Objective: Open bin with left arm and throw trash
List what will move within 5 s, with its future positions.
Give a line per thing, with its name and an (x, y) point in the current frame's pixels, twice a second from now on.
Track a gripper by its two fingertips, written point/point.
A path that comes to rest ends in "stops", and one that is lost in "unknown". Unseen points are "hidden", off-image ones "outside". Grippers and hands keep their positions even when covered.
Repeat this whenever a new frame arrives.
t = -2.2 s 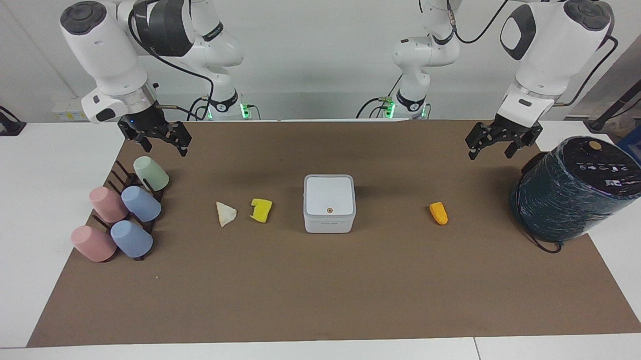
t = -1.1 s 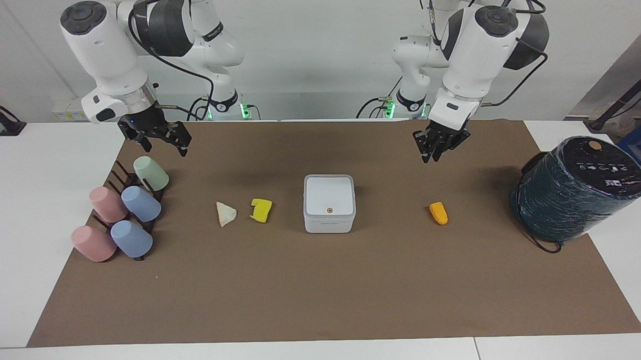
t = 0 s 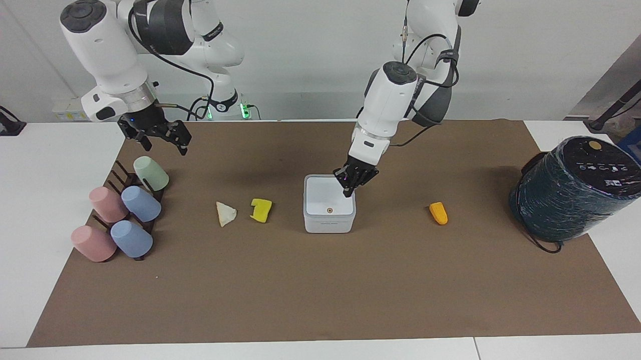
cream triangular scrap: (225, 213) (225, 213) (225, 213) (225, 214) (224, 215) (223, 219) (226, 223) (269, 212) (314, 201) (324, 202) (324, 206)
orange oblong scrap: (439, 213) (439, 213) (439, 213) (439, 213) (439, 213) (439, 213) (439, 213) (439, 213) (439, 215) (441, 214) (419, 204)
robot's left gripper: (338, 201)/(338, 200) (327, 202)/(327, 202) (329, 199)/(329, 199) (384, 191)/(384, 191) (426, 204)/(436, 201) (425, 206)/(449, 204) (430, 212)/(453, 210) (428, 217)/(450, 216) (431, 218)/(441, 217) (437, 216)/(447, 216) (407, 205)/(418, 203)
robot's right gripper: (152, 154)/(185, 157) (177, 191)/(207, 193) (198, 207)/(226, 204) (205, 211)/(232, 201) (213, 214)/(227, 208) (217, 214)/(223, 211) (220, 214)/(222, 213) (270, 200)/(273, 199) (314, 190)/(317, 190) (312, 190)/(330, 188) (290, 196)/(317, 193)

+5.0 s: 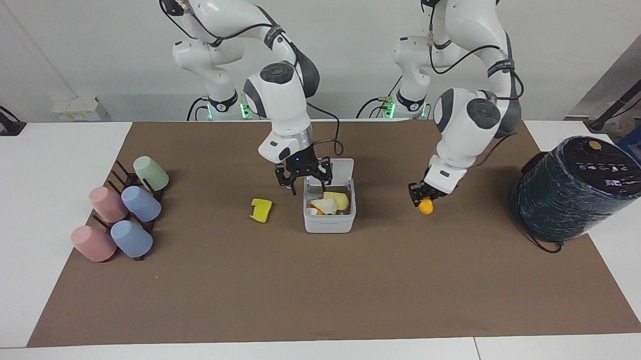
yellow sponge scrap: (261, 210) (261, 210) (261, 211) (266, 208) (277, 203) (316, 191) (323, 193) (319, 196) stops
orange oblong scrap: (426, 205) (367, 195) (341, 197) (340, 204) (343, 208) stops
robot's left gripper: (413, 206)/(424, 204) (358, 198)/(368, 196) (328, 195)/(340, 194) (324, 192)/(352, 188) (374, 193)/(402, 185) (422, 192)/(451, 187) (451, 179)/(483, 176) (454, 167)/(486, 164) stops
robot's right gripper: (295, 194)/(322, 191) (250, 215)/(277, 211) (253, 215)/(276, 211) (263, 216)/(266, 215) (275, 204)/(276, 203) (318, 190)/(319, 190) (316, 191)/(333, 190) (296, 190)/(327, 190) (236, 181)/(268, 184) (189, 156)/(224, 158) (171, 146)/(208, 148)

